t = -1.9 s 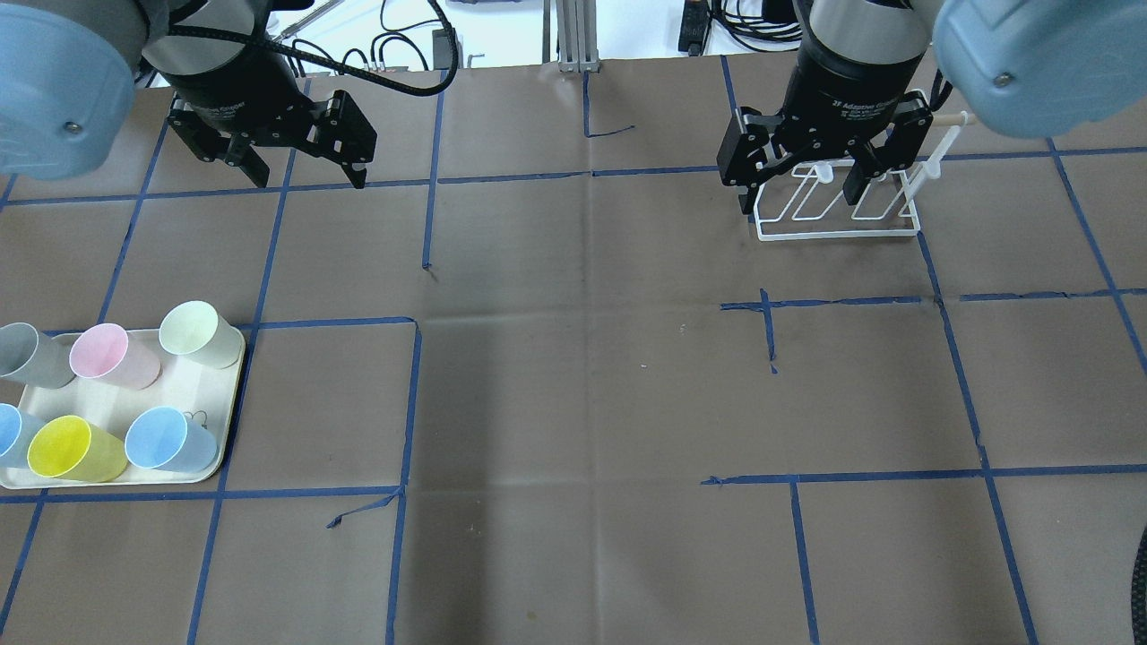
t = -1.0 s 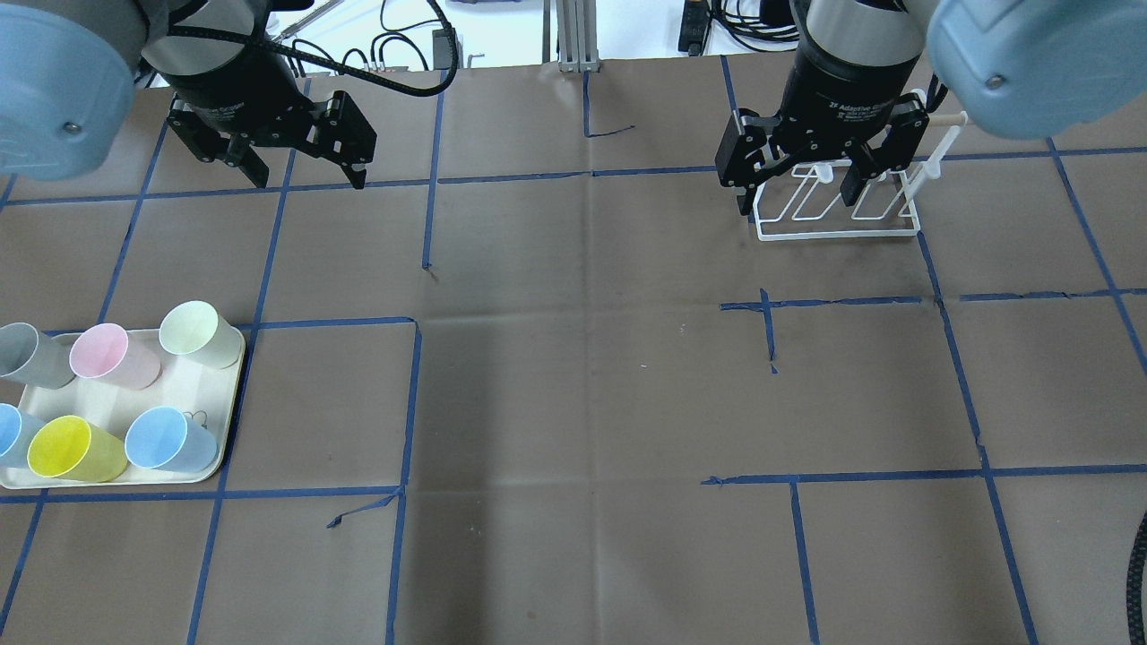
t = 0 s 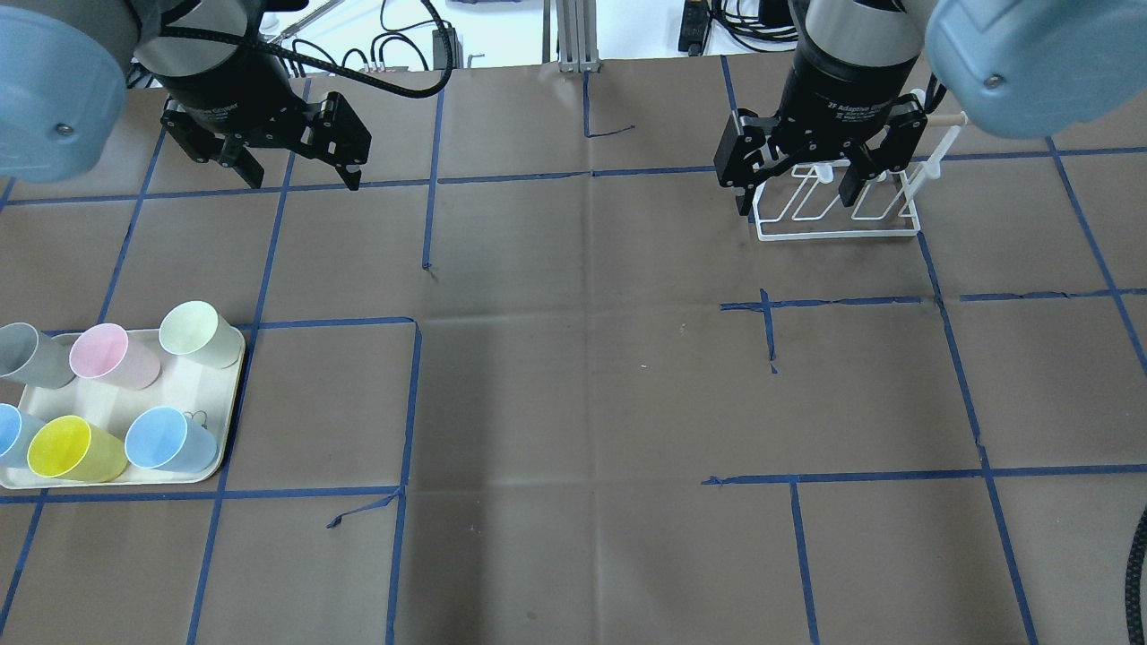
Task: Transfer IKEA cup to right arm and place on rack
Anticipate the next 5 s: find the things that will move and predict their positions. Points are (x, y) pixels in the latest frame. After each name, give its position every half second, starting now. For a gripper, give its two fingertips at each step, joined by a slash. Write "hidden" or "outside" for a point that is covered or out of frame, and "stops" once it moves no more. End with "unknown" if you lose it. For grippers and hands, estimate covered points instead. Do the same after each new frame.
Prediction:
white cup: (201, 335) (201, 335) (201, 335) (201, 335) (201, 335) (201, 335) (201, 335) (201, 335) (200, 335) (192, 327) (135, 276)
robot's left gripper: (264, 183)/(353, 183) (229, 220)/(314, 218) (153, 253)/(234, 250) (104, 262)/(181, 258) (142, 279)/(211, 274) (179, 315)/(243, 310) (193, 338)/(256, 333) (179, 345)/(244, 342) (192, 341)/(237, 339) (216, 325)/(218, 325) (156, 265)/(158, 265)
robot's right gripper: (745, 209)/(839, 202) (744, 205)/(838, 198) (740, 179)/(834, 172) (741, 170)/(836, 162) (746, 204)/(840, 195) (749, 224)/(844, 215) stops

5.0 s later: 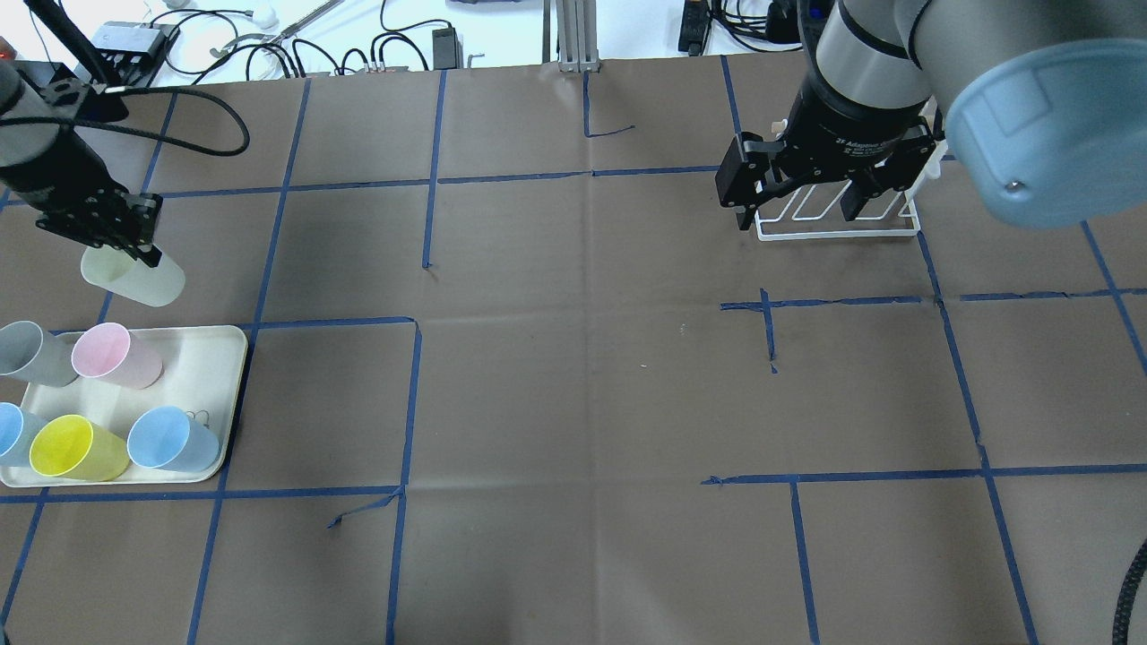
white cup: (133, 274) (134, 199) (222, 113) (316, 65) (413, 29) (491, 42) (500, 87) (516, 126) (529, 138) stops
robot's left gripper: (154, 263)/(156, 263) (137, 192)/(140, 192) (233, 102)/(234, 102) (323, 53)/(325, 53) (414, 51)/(416, 52) (493, 64)/(494, 65) (505, 113)/(506, 114) (522, 155)/(523, 156) (536, 164)/(537, 166) stops
robot's right gripper: (745, 222)/(840, 215) (744, 221)/(840, 213) (727, 196)/(820, 191) (653, 136)/(738, 155) (595, 103)/(667, 145) (556, 90)/(607, 158) (554, 85)/(582, 165) (553, 100)/(574, 177) (540, 117)/(559, 193) (537, 101)/(554, 179) (533, 90)/(550, 170)

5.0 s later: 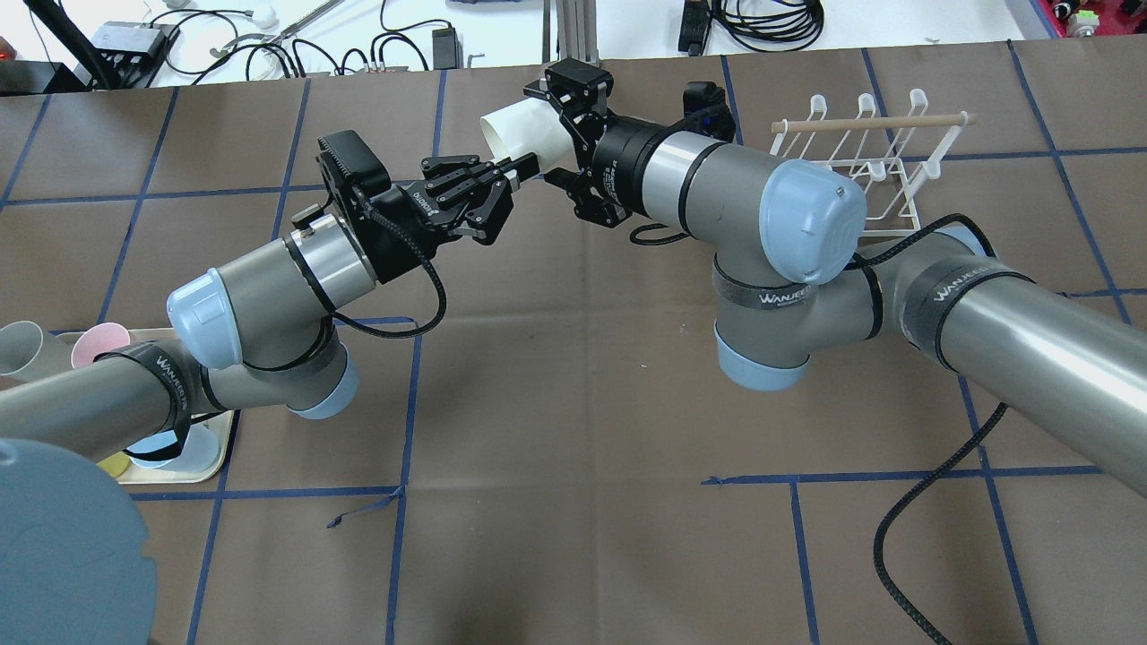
white cup: (529, 134) (529, 134) (529, 134) (529, 134) (528, 132) (527, 132) (535, 134) (597, 110) (679, 74) (772, 23) (818, 7)
robot's left gripper: (536, 158)/(537, 159) (535, 158)/(537, 159) (535, 157)/(536, 158) (535, 158)/(537, 159) (534, 155)/(537, 157) (501, 137)/(534, 157) (401, 124)/(440, 144) (343, 106)/(377, 110) (300, 58)/(335, 30) (302, 52)/(356, 8) (293, 148)/(366, 112)
robot's right gripper: (533, 90)/(550, 170) (532, 95)/(549, 174) (530, 91)/(547, 169) (527, 92)/(542, 159) (525, 93)/(538, 152) (525, 92)/(538, 151) (529, 90)/(545, 146) (572, 81)/(608, 115) (658, 47)/(702, 63) (741, 22)/(794, 17) (786, 11)/(841, 3)

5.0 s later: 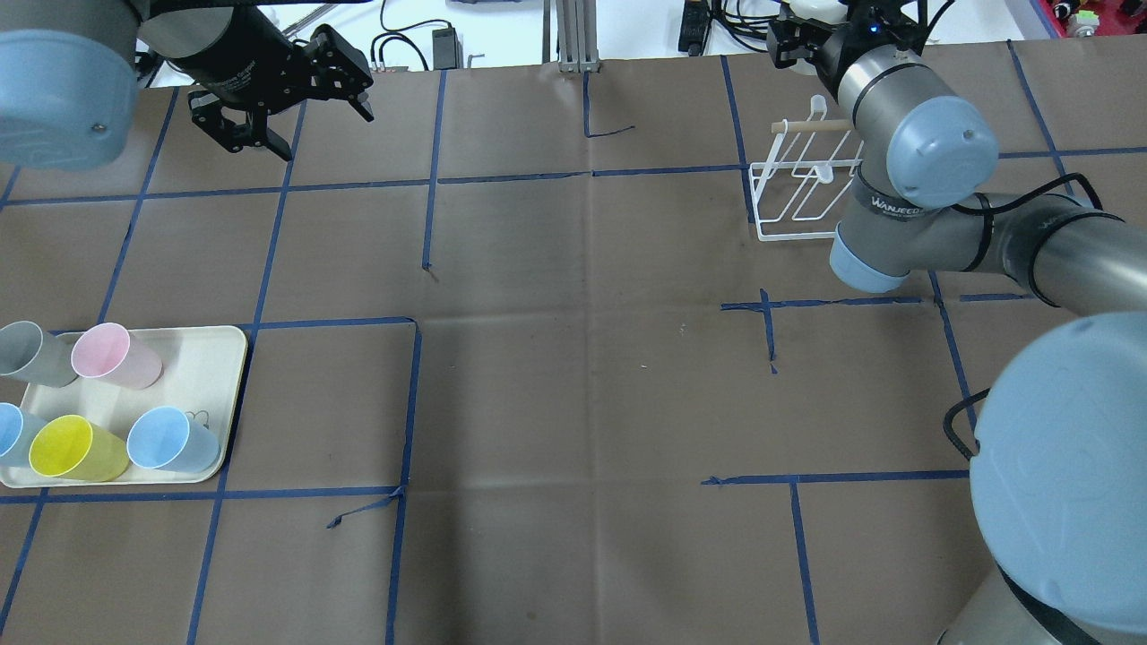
white cup: (819, 7) (821, 21) (823, 34) (822, 51) (820, 71) (818, 92) (812, 113) (808, 125) hidden hidden (808, 125)
robot's left gripper: (293, 150)/(366, 115) (279, 195)/(366, 177) (277, 218)/(366, 204) (272, 227)/(363, 212) (265, 231)/(356, 217) (219, 294)/(310, 281) (125, 378)/(213, 368) (68, 412)/(149, 406) (115, 423)/(187, 417) (154, 439)/(222, 431) (164, 449)/(229, 441)
robot's right gripper: (786, 10)/(841, 3) (786, 22)/(838, 15) (784, 40)/(834, 35) (782, 58)/(831, 53) (792, 70)/(841, 66) (786, 75)/(847, 75) (786, 71)/(852, 72) (784, 58)/(852, 60) (713, 55)/(785, 53) (587, 80)/(660, 82) (496, 108)/(564, 124)

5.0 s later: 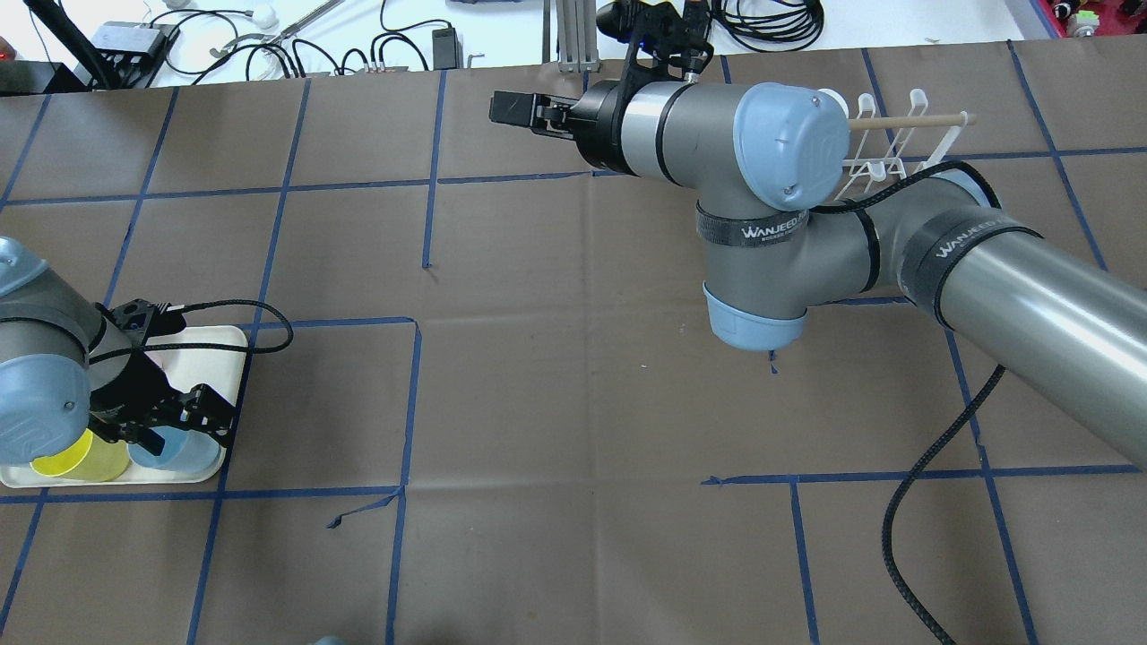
light blue cup: (170, 441) (170, 441) (145, 437) (92, 379) (102, 292) (191, 182) (271, 98) (313, 87) (355, 80) (398, 95) (413, 114)
robot's left gripper: (164, 449)/(229, 441) (179, 449)/(216, 445) (180, 445)/(182, 445) (117, 383)/(119, 383) (118, 284)/(121, 284) (201, 166)/(202, 166) (272, 106)/(273, 106) (319, 103)/(320, 104) (350, 100)/(351, 101) (400, 116)/(400, 118) (418, 136)/(418, 137)
robot's right gripper: (496, 108)/(563, 125) (469, 128)/(531, 157) (466, 124)/(525, 158) (466, 115)/(523, 157) (476, 110)/(526, 164) (480, 109)/(528, 167) (487, 98)/(531, 161) (494, 98)/(527, 169) (502, 99)/(531, 171) (535, 71)/(559, 144) (567, 35)/(580, 115)

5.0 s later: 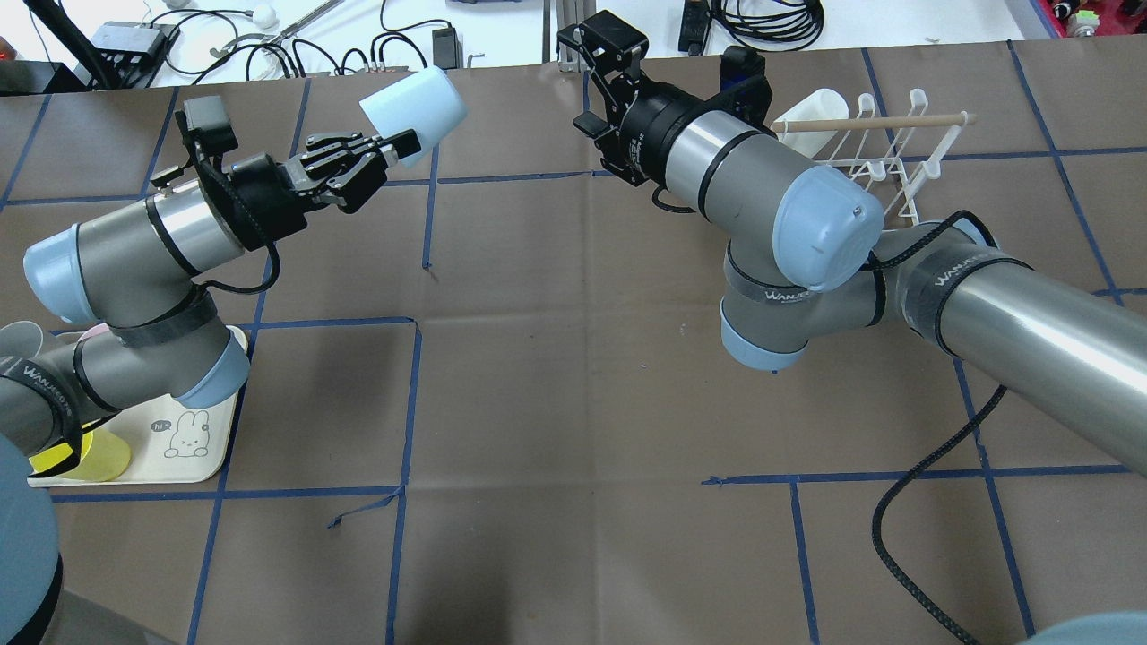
light blue cup: (414, 115) (455, 127) (463, 128) (472, 129) (478, 129) (477, 131) (476, 131) (472, 131) (471, 133) (471, 134) (497, 119)
robot's left gripper: (419, 137)/(420, 138) (463, 154)/(464, 155) (480, 156)/(481, 157) (481, 157)/(482, 158) (482, 156)/(483, 158) (482, 157)/(483, 158) (482, 156)/(483, 158) (479, 151)/(484, 156) (454, 139)/(483, 164) (357, 127)/(391, 147) (300, 114)/(333, 124)
robot's right gripper: (567, 35)/(579, 115) (549, 55)/(561, 133) (543, 60)/(556, 136) (526, 60)/(540, 137) (502, 72)/(520, 147) (487, 68)/(505, 142) (483, 73)/(500, 139) (478, 82)/(492, 132) (478, 81)/(492, 132) (478, 82)/(492, 132) (501, 68)/(518, 116)

